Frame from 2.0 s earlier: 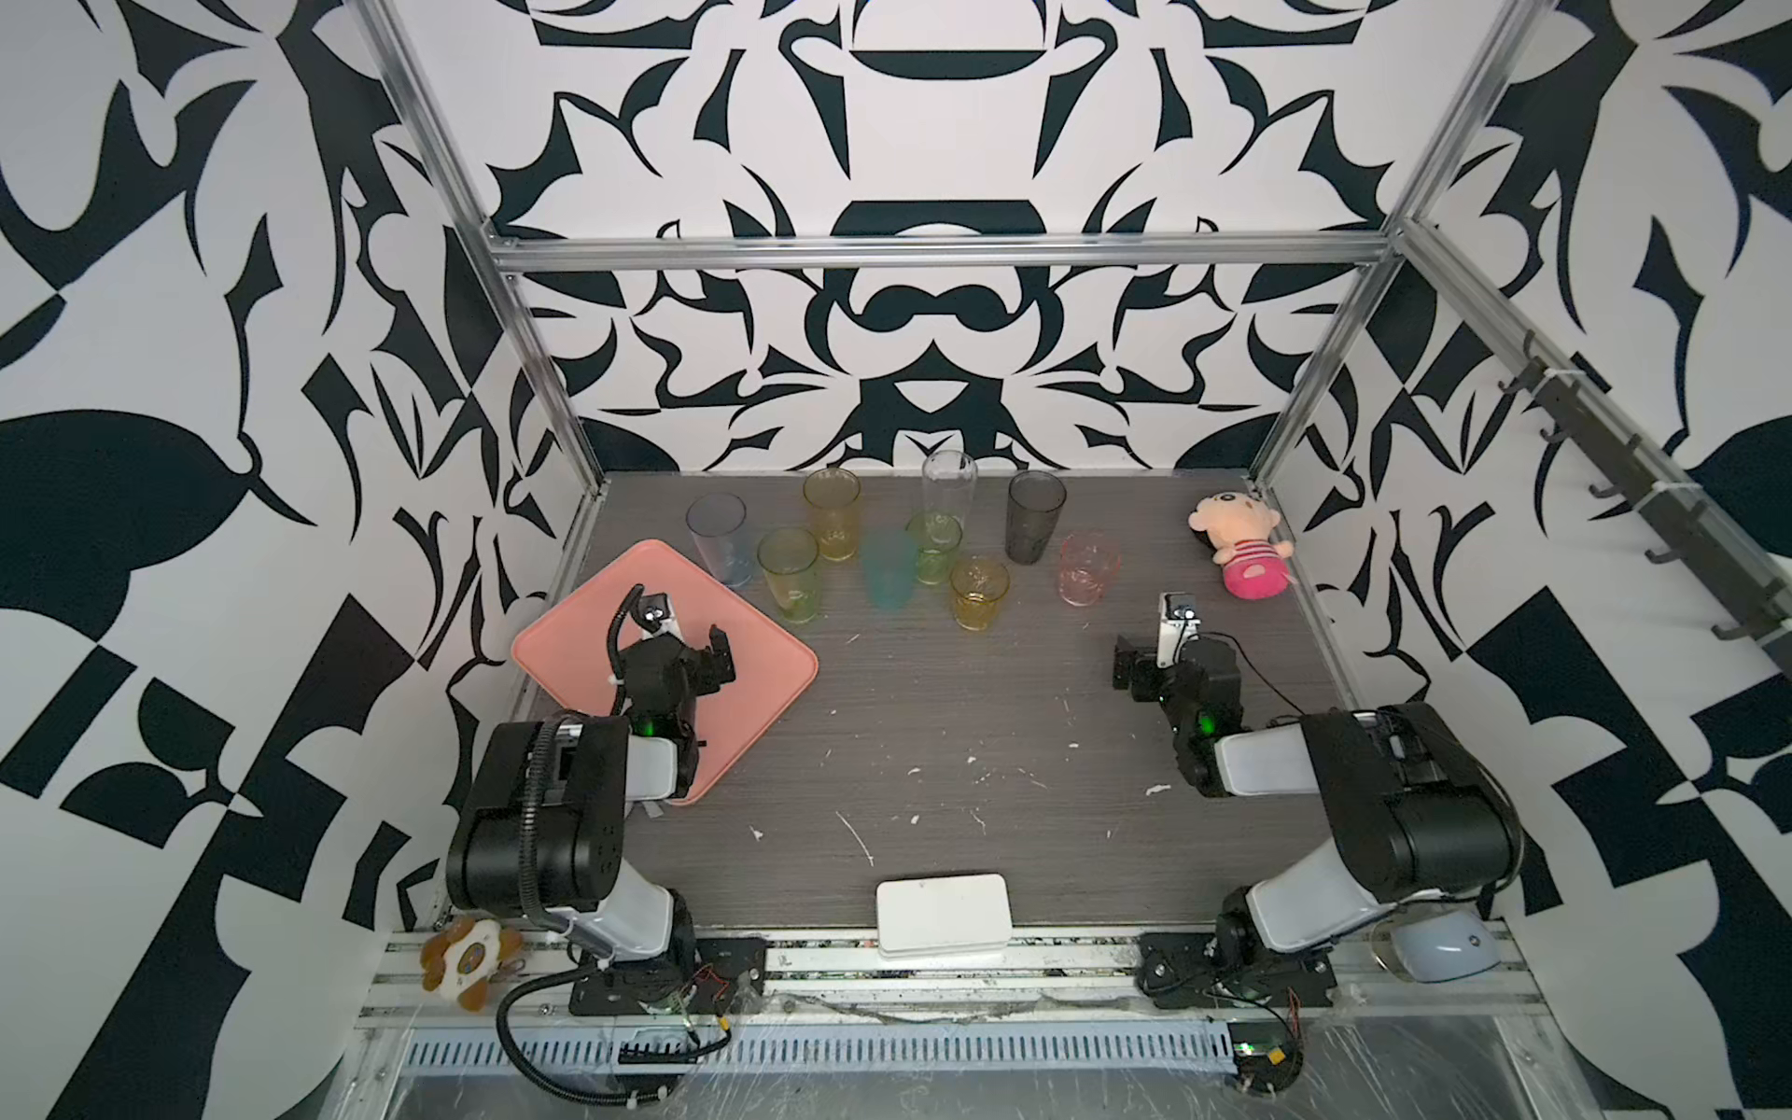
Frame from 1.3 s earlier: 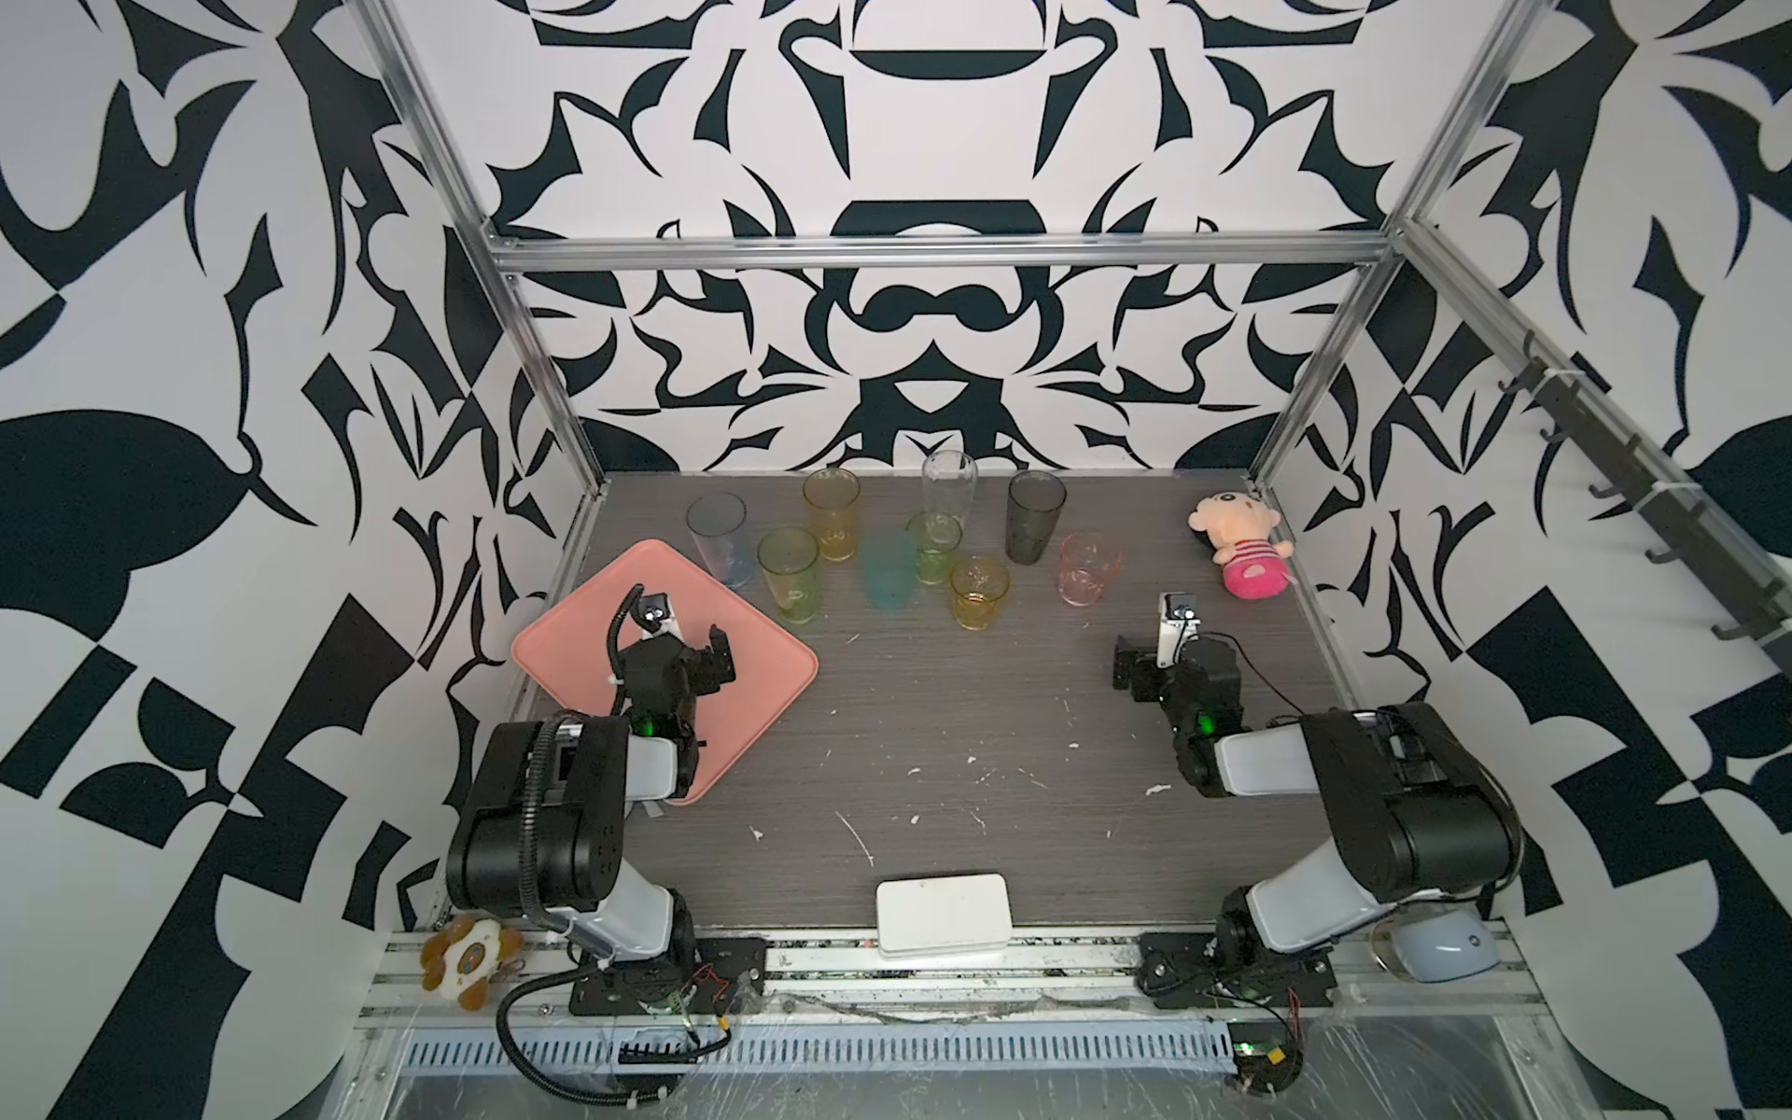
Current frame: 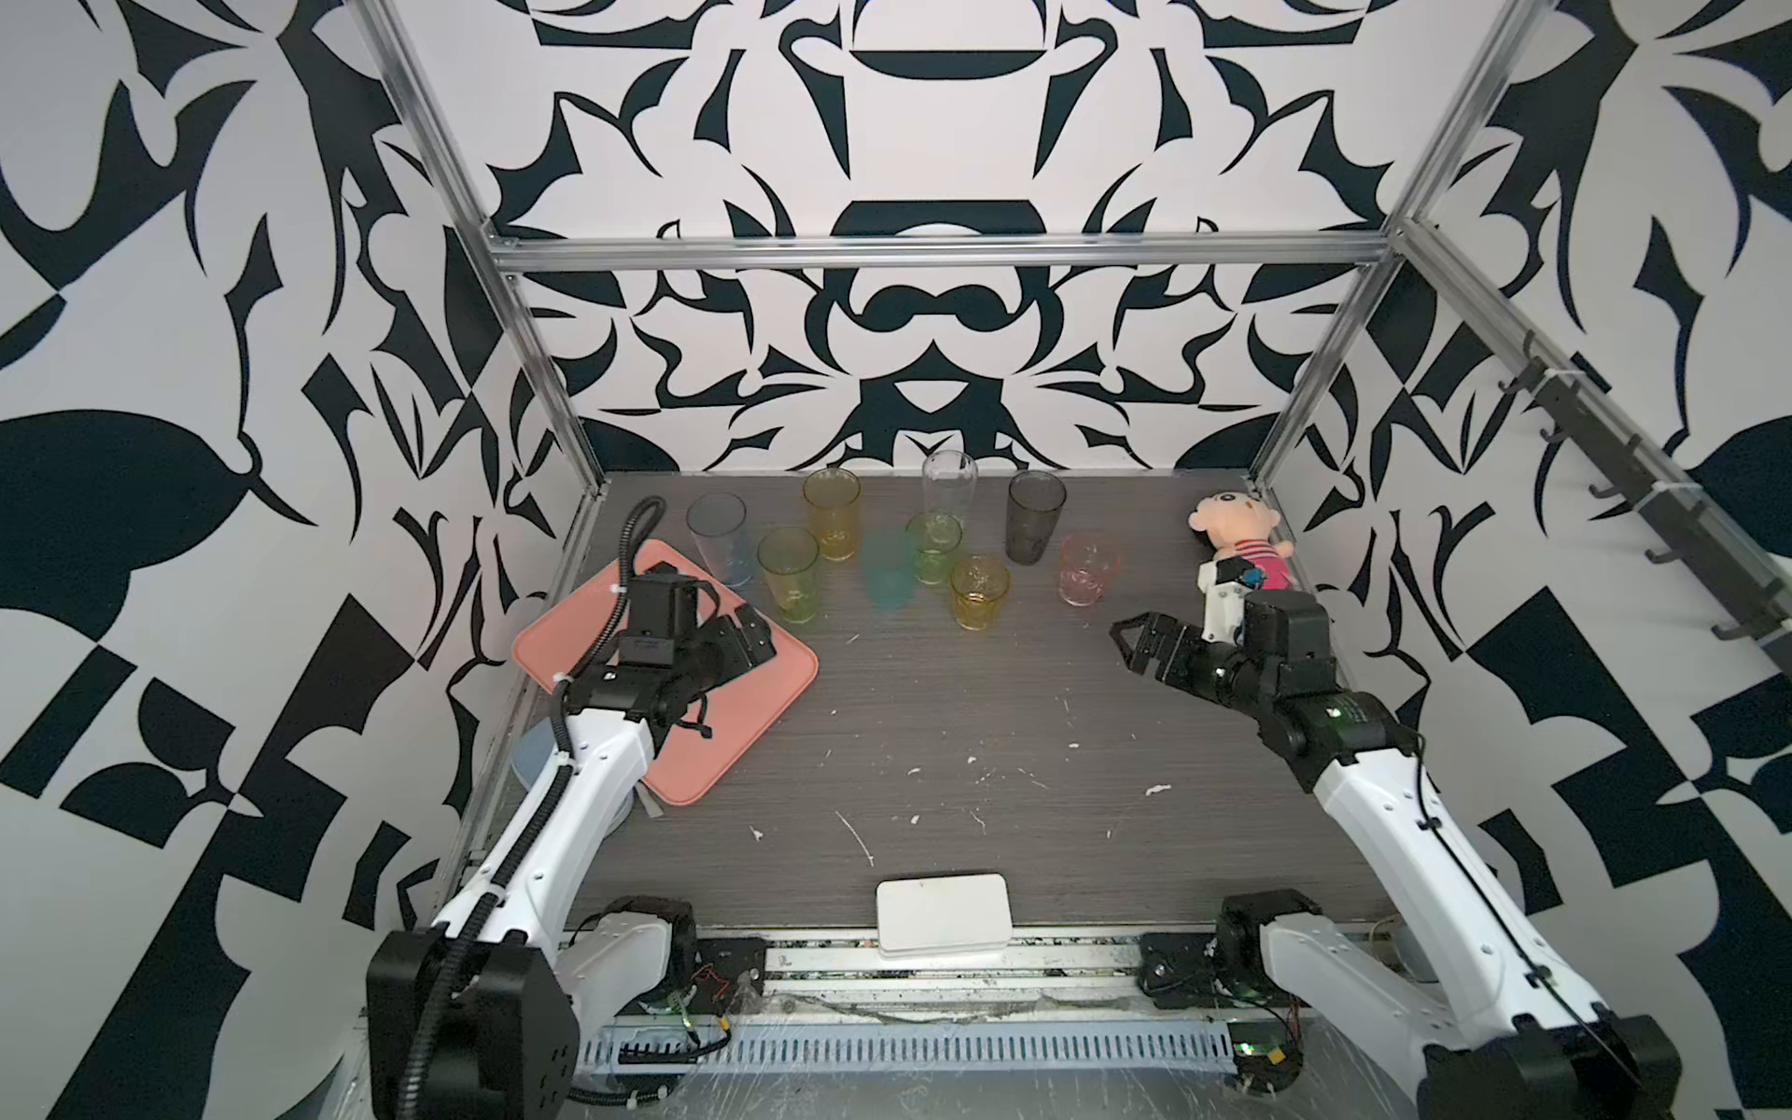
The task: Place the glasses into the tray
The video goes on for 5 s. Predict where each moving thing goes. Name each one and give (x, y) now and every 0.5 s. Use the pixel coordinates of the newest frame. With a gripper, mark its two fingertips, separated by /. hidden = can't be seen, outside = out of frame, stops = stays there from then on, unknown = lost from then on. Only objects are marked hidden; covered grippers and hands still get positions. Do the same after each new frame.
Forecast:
pink tray: (666, 666) (666, 666) (666, 666) (666, 666) (673, 670) (700, 685) (742, 707) (790, 720) (834, 731) (854, 734) (854, 734)
robot's left gripper: (704, 662)/(768, 628) (736, 725)/(802, 708) (754, 737)/(805, 729) (741, 736)/(799, 729) (750, 741)/(794, 736) (807, 739)/(839, 741) (875, 730)/(895, 732) (929, 717)/(941, 718) (972, 706)/(980, 706) (984, 698)/(1010, 696) (859, 696)/(892, 687)
robot's right gripper: (1114, 629)/(1170, 651) (1079, 674)/(1133, 693) (1071, 683)/(1124, 697) (1069, 685)/(1119, 699) (1068, 686)/(1117, 700) (1075, 685)/(1122, 699) (1082, 692)/(1130, 707) (1087, 705)/(1135, 721) (1092, 724)/(1132, 739) (1048, 745)/(1085, 752) (986, 749)/(1020, 748)

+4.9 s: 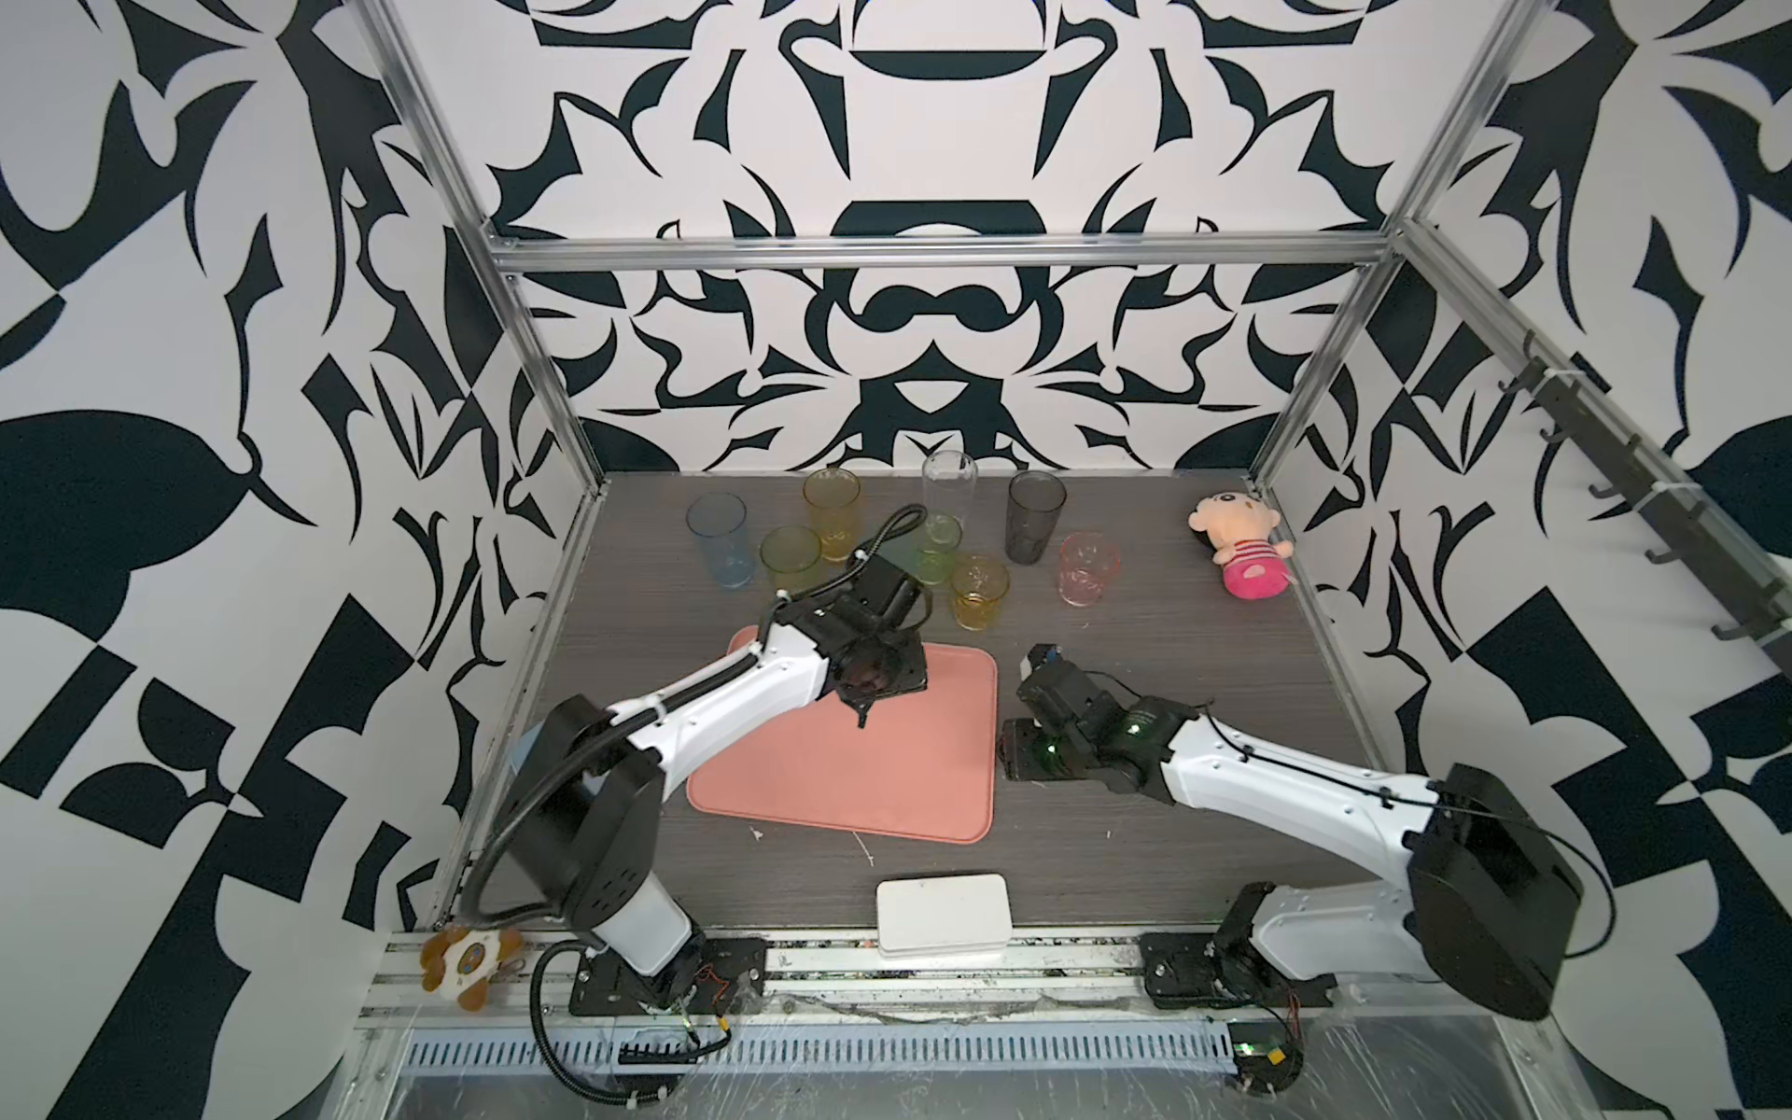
pink tray: (854, 734) (854, 734) (856, 734) (869, 734) (893, 736) (893, 736) (897, 736) (914, 736) stops
robot's left gripper: (894, 682)/(925, 675) (812, 688)/(850, 677) (806, 689)/(845, 678) (799, 692)/(839, 682) (794, 698)/(835, 688) (795, 697)/(835, 687) (796, 700)/(836, 690) (796, 699)/(836, 690) (794, 703)/(835, 693) (742, 638)/(794, 616) (673, 553)/(716, 521)
robot's right gripper: (999, 750)/(1034, 750) (978, 756)/(1004, 754) (993, 756)/(999, 755) (1017, 752)/(1022, 751) (1071, 760)/(1071, 760) (1046, 755)/(1065, 754) (1034, 764)/(1052, 762) (1055, 756)/(1057, 756) (1069, 755)/(1076, 754) (1060, 732)/(1082, 731) (1063, 696)/(1086, 695)

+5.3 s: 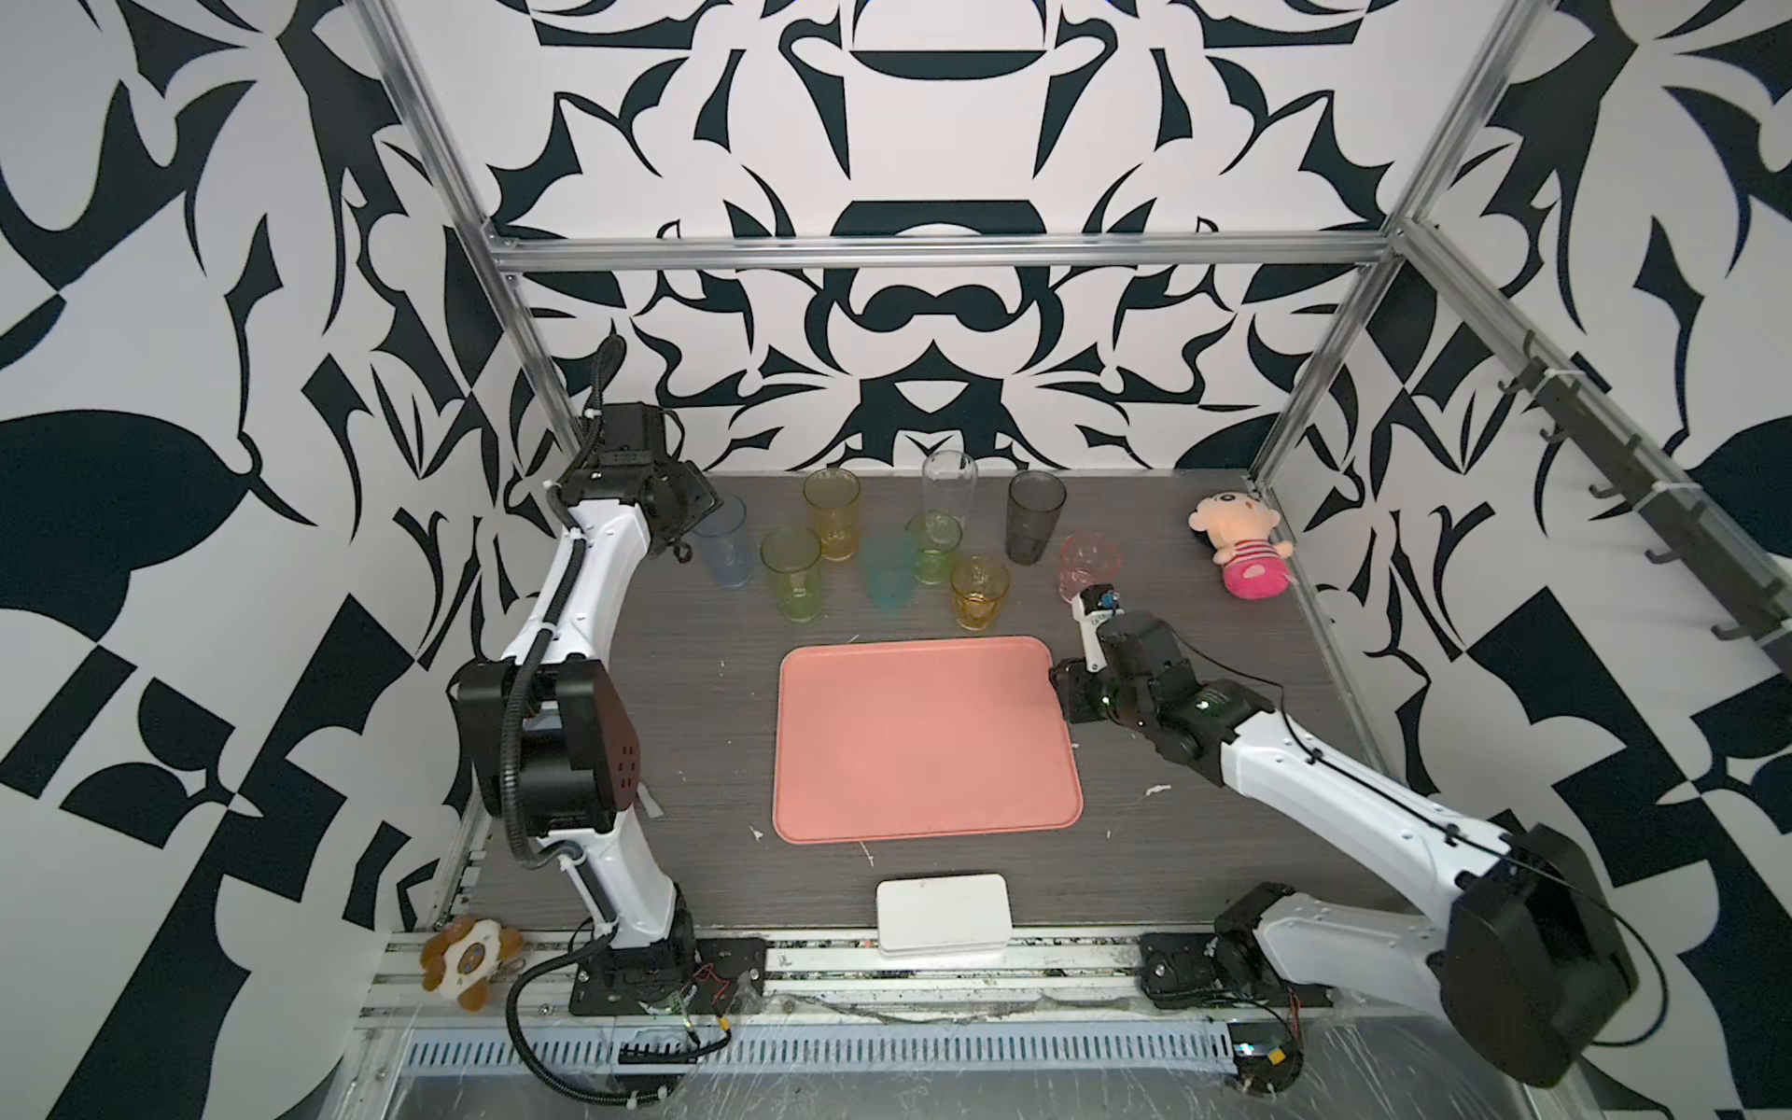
blue glass: (720, 538) (720, 538) (723, 540) (726, 549) (720, 564) (714, 580) (759, 605) (804, 630) (848, 655) (835, 650) (814, 642)
robot's left gripper: (667, 526)/(707, 495) (674, 531)/(713, 505) (683, 544)/(709, 528) (686, 540)/(698, 534) (675, 550)/(679, 548) (676, 587)/(681, 585) (723, 643)/(727, 642) (788, 659)/(792, 659) (811, 643)/(815, 643) (799, 640)/(803, 640) (779, 633)/(784, 632)

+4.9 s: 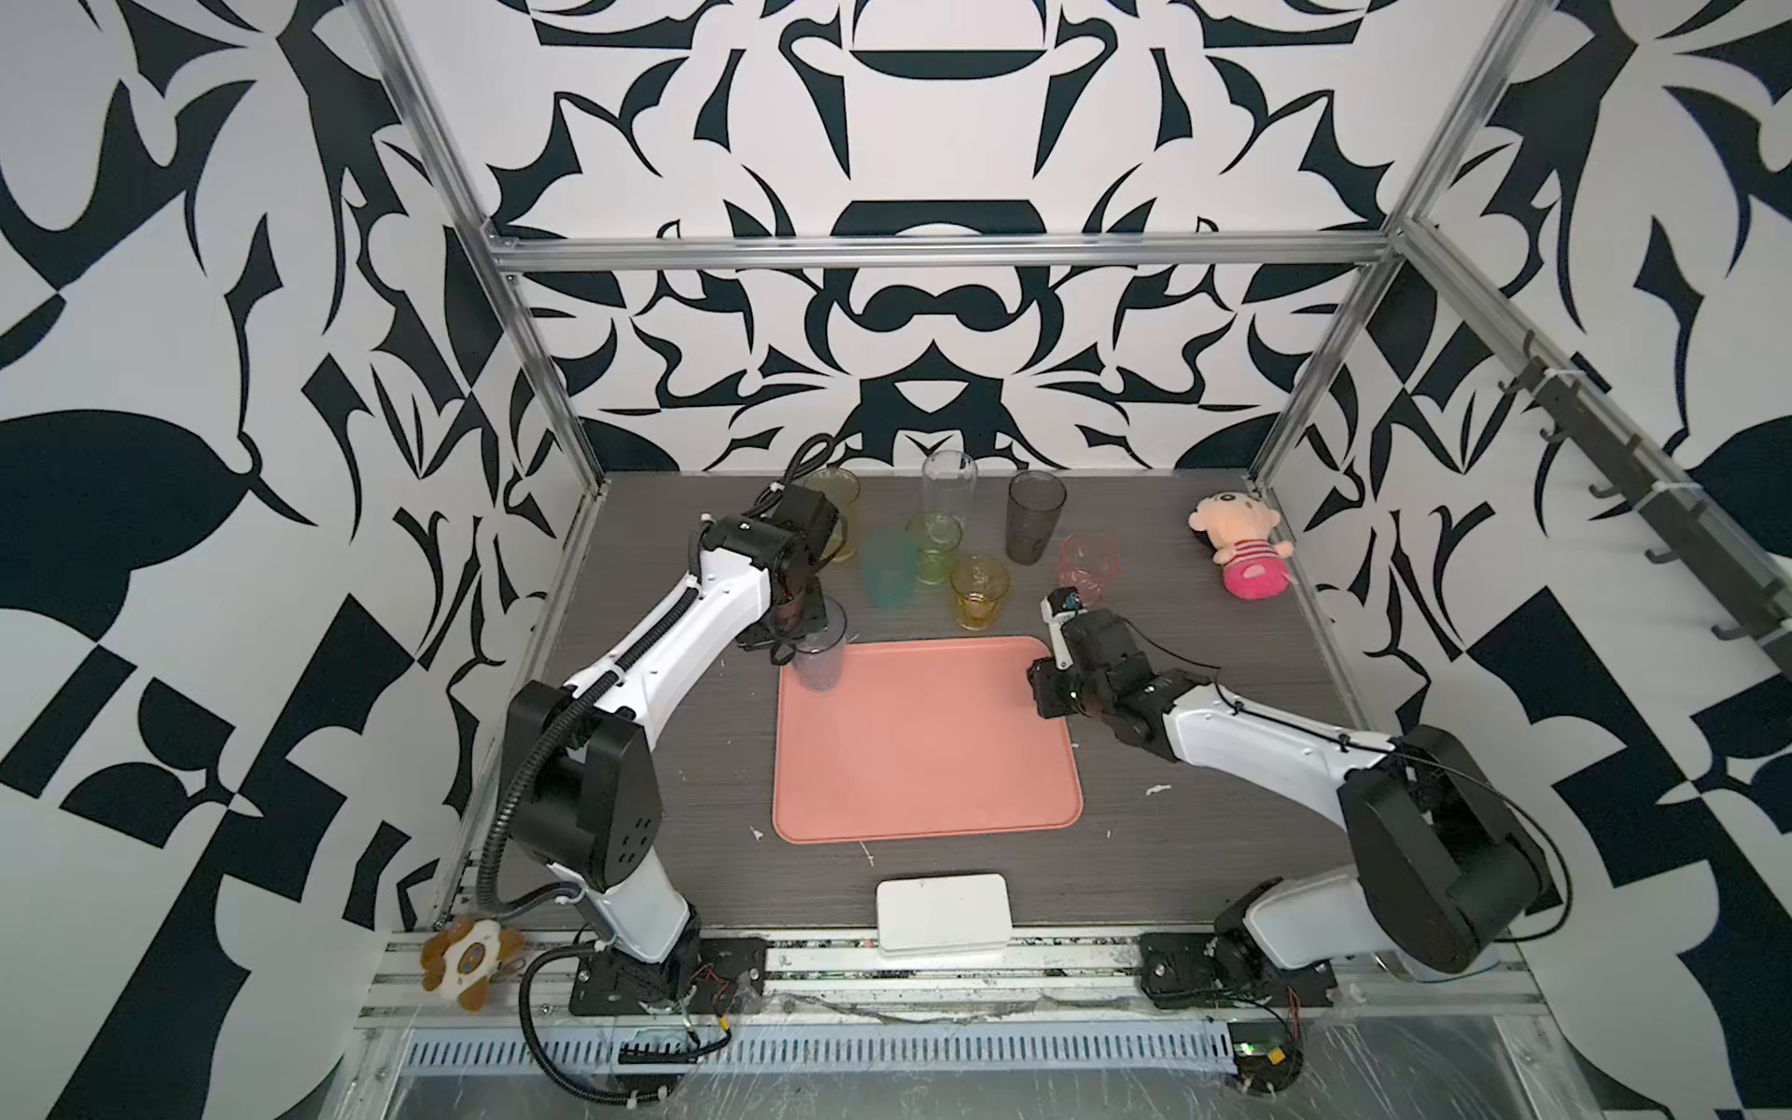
yellow-green glass: (792, 574) (792, 574) (792, 574) (792, 574) (792, 574) (792, 574) (792, 574) (792, 574) (792, 574) (789, 574) (756, 581)
robot's left gripper: (781, 633)/(785, 632) (777, 637)/(787, 635) (769, 640)/(796, 635) (757, 599)/(798, 593) (726, 559)/(774, 546) (740, 563)/(785, 549) (749, 557)/(788, 543) (752, 564)/(783, 553) (758, 565)/(772, 560) (758, 565)/(764, 562) (734, 580)/(738, 578)

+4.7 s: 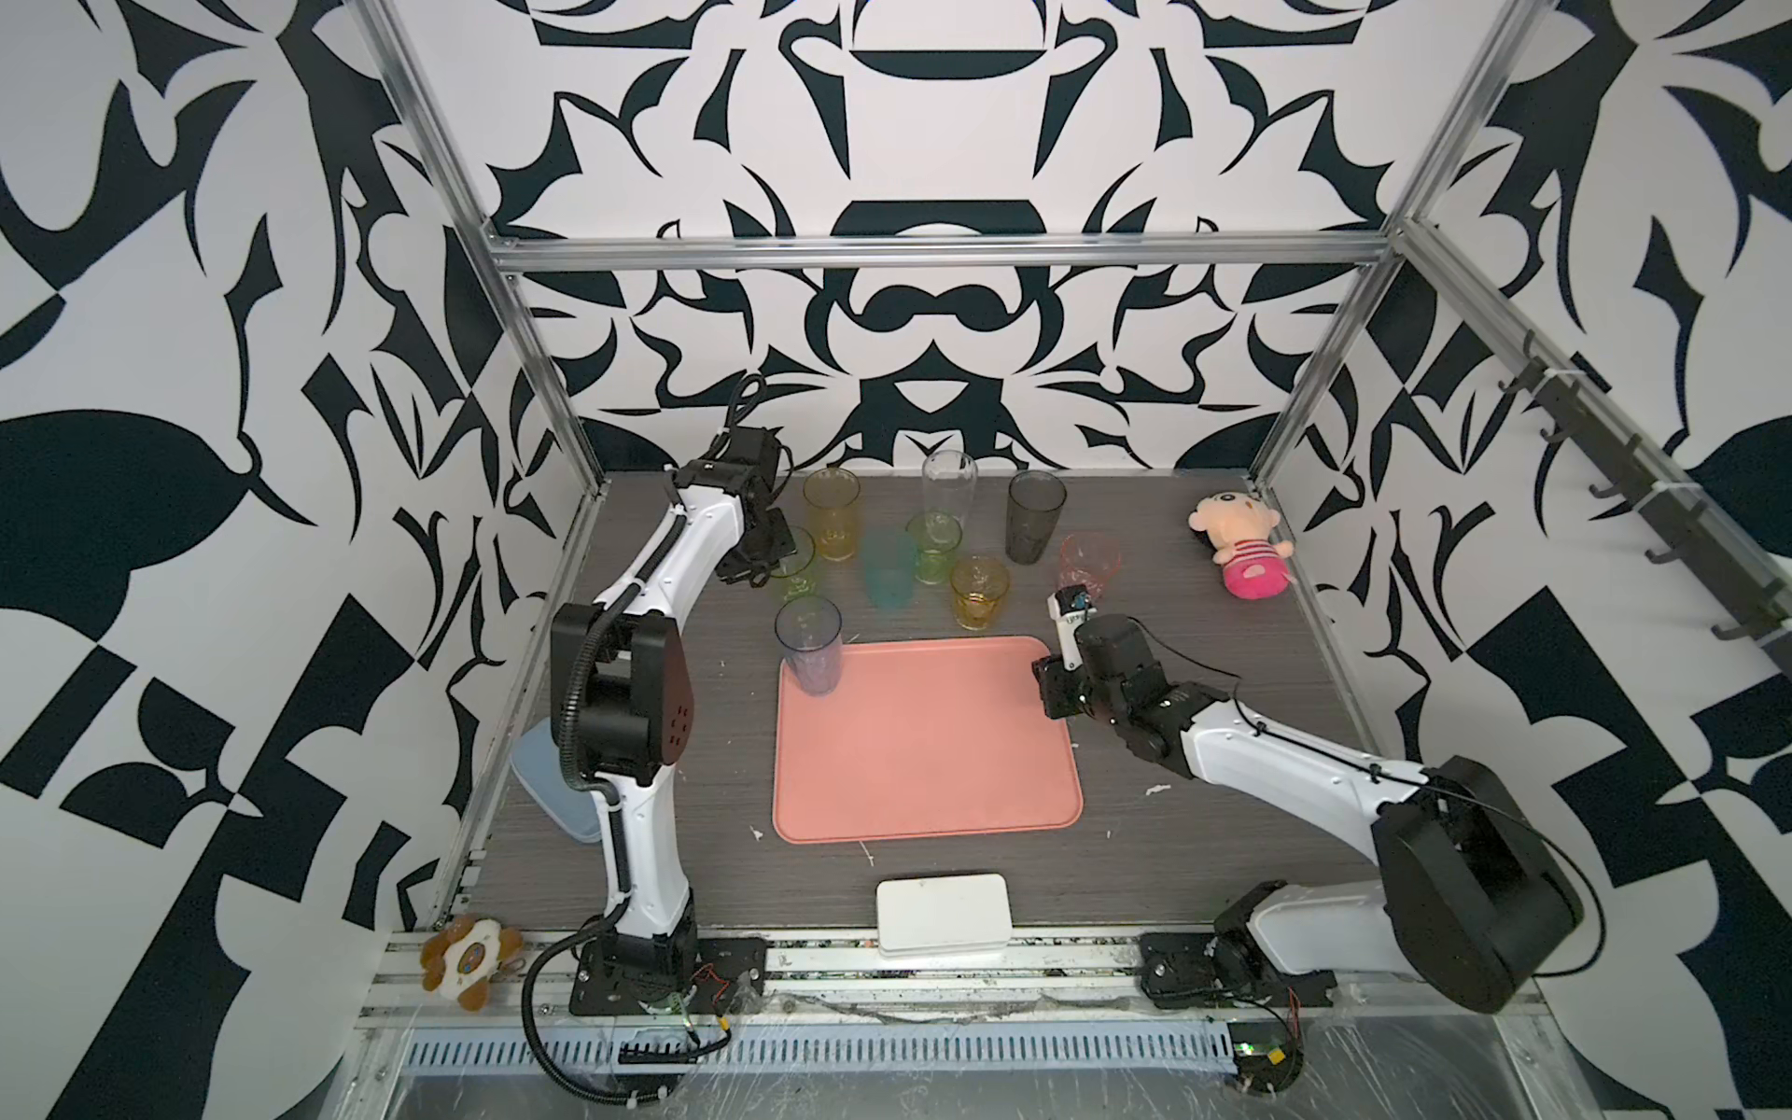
yellow-green glass: (787, 574) (728, 588) (715, 626) (723, 666) (758, 696) (792, 725) (803, 720) (811, 710) stops
robot's left gripper: (757, 566)/(761, 564) (694, 587)/(698, 585) (659, 621)/(664, 619) (675, 676)/(680, 674) (716, 719)/(721, 717) (754, 720)/(759, 719) (767, 713)/(772, 712) (773, 702)/(778, 702) stops

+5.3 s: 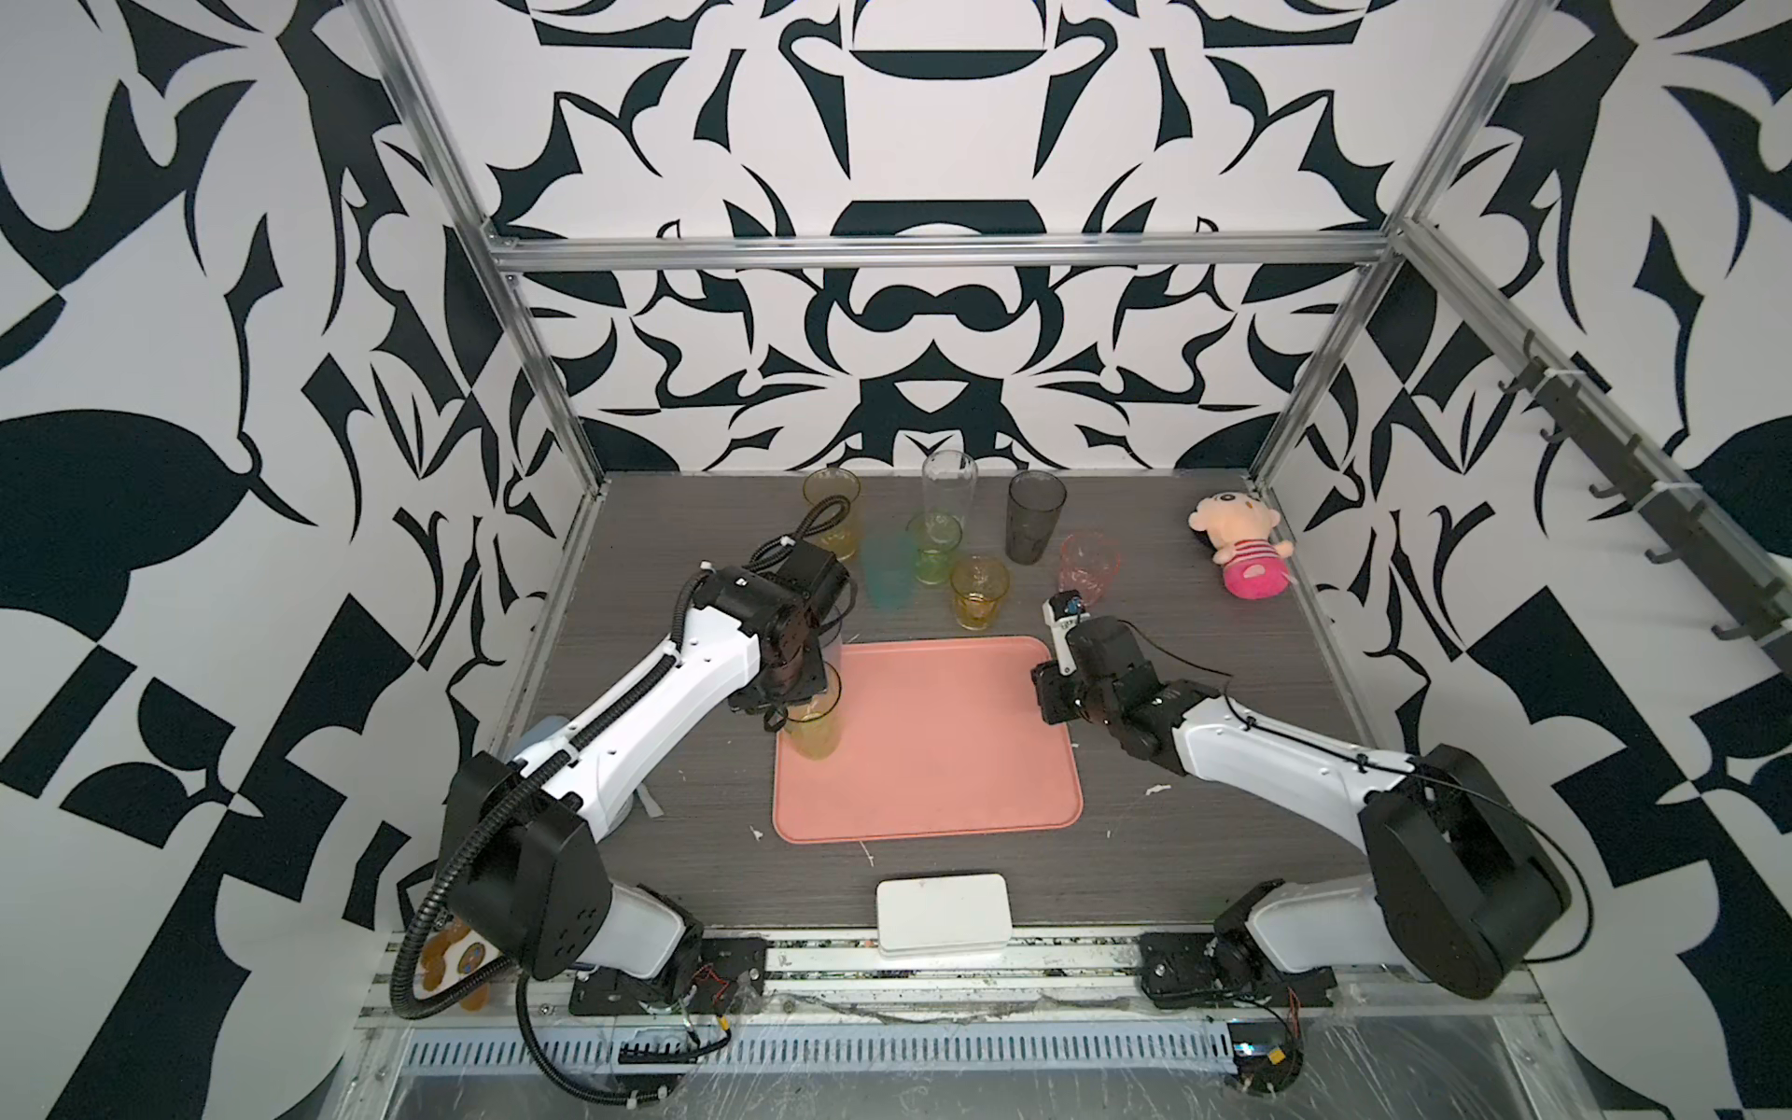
robot's left gripper: (770, 696)/(789, 693) (752, 641)/(786, 634) (739, 551)/(782, 538) (750, 501)/(794, 488) (774, 491)/(815, 478) (783, 496)/(822, 483) (786, 502)/(821, 489) (788, 503)/(811, 494) (793, 501)/(806, 496) (796, 504)/(801, 502) (765, 509)/(770, 508)

